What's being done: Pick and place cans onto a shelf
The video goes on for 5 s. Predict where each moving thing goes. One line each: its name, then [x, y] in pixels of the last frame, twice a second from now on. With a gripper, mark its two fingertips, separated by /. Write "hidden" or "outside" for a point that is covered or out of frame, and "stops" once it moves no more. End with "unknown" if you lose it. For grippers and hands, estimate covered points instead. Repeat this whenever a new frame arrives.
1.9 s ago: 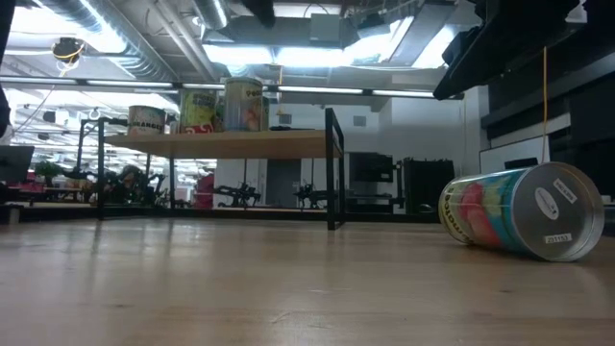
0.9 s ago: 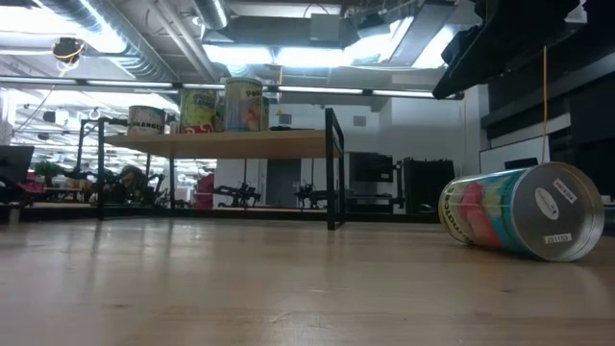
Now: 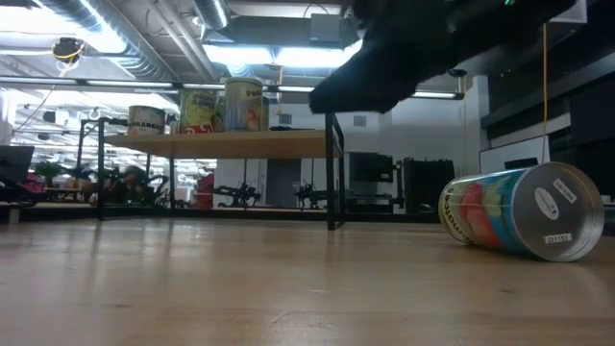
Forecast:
red and yellow can: hidden hidden [14, 195] [65, 196] [123, 203] [268, 205] [386, 208] [417, 209] [435, 209] [403, 208] [389, 208]
blue tomato can: [521, 211] [521, 211] [521, 211] [521, 211] [521, 211] [521, 211] [523, 211] [541, 212] [556, 212] [553, 212] [531, 211]
robot's left gripper: outside outside outside outside [21, 299]/outside [203, 265]/[194, 258] [323, 209]/[325, 200] [371, 163]/[376, 153] [384, 148]/[389, 136] [388, 139]/[394, 128] [386, 172]/[393, 166]
robot's right gripper: [313, 101]/[313, 110] [291, 149]/[295, 153] [291, 161]/[293, 164] [280, 138]/[284, 145] [281, 140]/[284, 146] [324, 142]/[319, 147] [385, 85]/[360, 100] [430, 137]/[405, 139] [397, 132]/[392, 127] [387, 143]/[376, 152] [381, 167]/[366, 179]

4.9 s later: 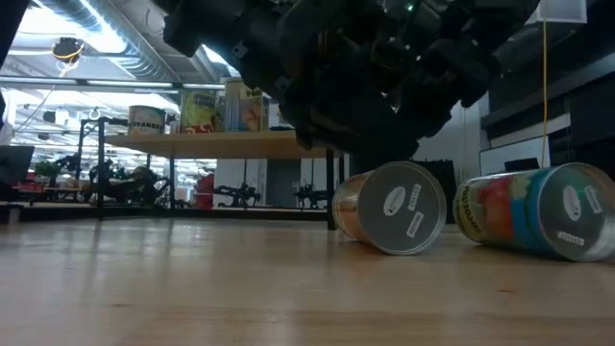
red and yellow can: [389, 208] [387, 208] [361, 206] [347, 206] [339, 204] [328, 194] [324, 164] [311, 102] [306, 9] [318, 15] [322, 64]
blue tomato can: [536, 211] [509, 211] [490, 211] [485, 210] [499, 211] [525, 212] [545, 212] [555, 212] [543, 212] [524, 211] [503, 211]
robot's left gripper: [387, 174]/[394, 168] [384, 175]/[390, 169] [381, 179]/[386, 173] [378, 182]/[384, 177] [372, 192]/[377, 189] [376, 163]/[380, 155] [297, 34]/[290, 12] [176, 39]/[162, 25] [155, 66]/[142, 58] [163, 67]/[154, 60] [190, 83]/[186, 79]
robot's right gripper: [376, 156]/[363, 169] [400, 174]/[379, 191] [400, 179]/[389, 188] [397, 181]/[391, 186] [389, 177]/[388, 177] [387, 177]/[387, 177] [394, 166]/[394, 166] [364, 71]/[364, 71] outside [346, 4]/[346, 4] [347, 72]/[347, 72]

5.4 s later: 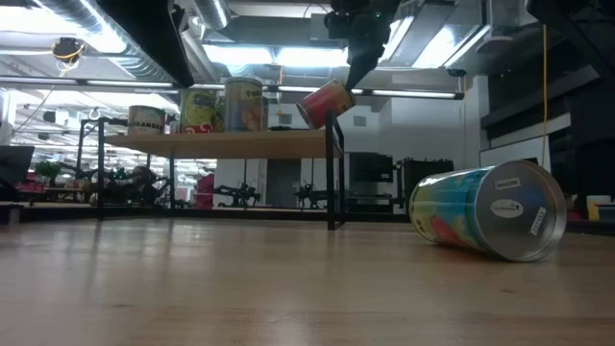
red and yellow can: [326, 104] [325, 103] [323, 101] [324, 104] [325, 107] [326, 110] [281, 120] stops
blue tomato can: [487, 210] [503, 210] [531, 211] [537, 212] [542, 212] [547, 212] [536, 211] [548, 212] [553, 212] [549, 212] [537, 211]
robot's left gripper: [190, 84]/[186, 79] [207, 88]/[206, 85] [211, 88]/[211, 86] stops
robot's right gripper: [349, 89]/[349, 89] [350, 87]/[350, 87] [350, 84]/[350, 84] [353, 88]/[353, 88] [357, 91]/[357, 91] [351, 95]/[351, 95] [349, 95]/[349, 95] [346, 93]/[345, 95] [341, 89]/[339, 94] [321, 80]/[318, 90] [304, 112]/[300, 124]

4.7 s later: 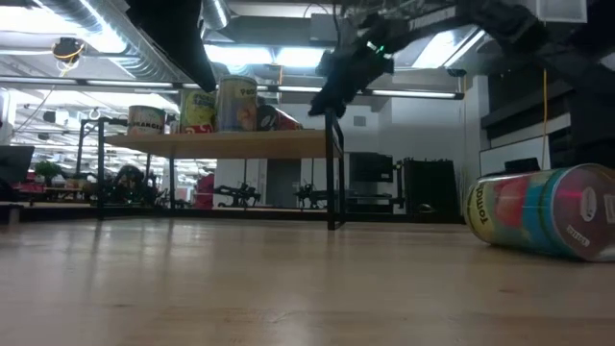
red and yellow can: [277, 119] [277, 119] [276, 119] [274, 119] [271, 121] [269, 124] [268, 125] [272, 125] [287, 120] [302, 115] [314, 112]
robot's right gripper: [312, 103]/[310, 113] [304, 111]/[300, 123] [301, 120]/[297, 131] [297, 124]/[293, 134] [296, 126]/[294, 132] [295, 128]/[294, 130] [295, 129]/[295, 129] [299, 129]/[299, 129] [308, 124]/[308, 124] [326, 109]/[326, 109] [343, 103]/[343, 103]

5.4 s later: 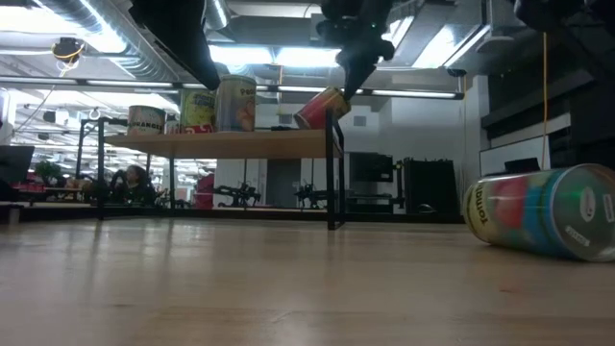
red and yellow can: [322, 110] [318, 107] [313, 105] [313, 104] [314, 104] [310, 102] [310, 102] [311, 102] [306, 111] [291, 110] [283, 110]
robot's left gripper: [216, 87]/[216, 84] [216, 87]/[216, 84] [216, 87]/[216, 84] [216, 86]/[216, 84] [216, 86]/[216, 84] [216, 86]/[216, 84] [216, 86]/[216, 84] [216, 86]/[216, 84] [216, 86]/[216, 84] [220, 84]/[221, 81] [275, 10]/[278, 6]
robot's right gripper: [348, 100]/[348, 100] [346, 95]/[346, 95] [343, 93]/[343, 93] [339, 90]/[339, 90] [341, 91]/[341, 91] [337, 90]/[337, 90] [338, 90]/[337, 90] [340, 91]/[339, 91] [341, 92]/[338, 90] [343, 91]/[340, 90] [359, 42]/[356, 42]

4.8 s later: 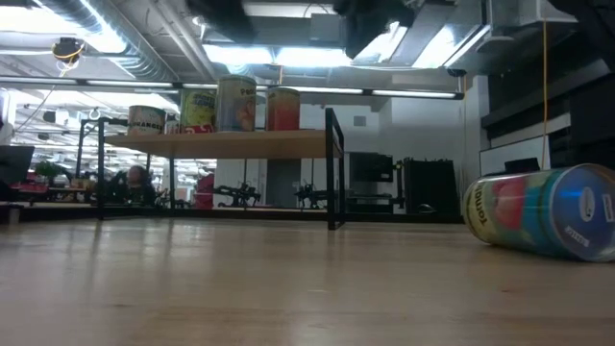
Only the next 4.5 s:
robot's left gripper: [250, 44]/[252, 40] outside [239, 57]/[245, 57] [237, 111]/[242, 111] [247, 122]/[252, 120] [259, 119]/[263, 118] [258, 85]/[262, 84] [236, 32]/[239, 27] [221, 13]/[224, 8] [223, 6]/[225, 1]
robot's right gripper: [351, 59]/[349, 59] [360, 41]/[358, 42] [357, 53]/[354, 54] [357, 59]/[354, 60] [343, 38]/[340, 40] [334, 34]/[331, 36] [310, 45]/[307, 46] [286, 62]/[283, 63] [285, 111]/[283, 111] [290, 118]/[289, 117]

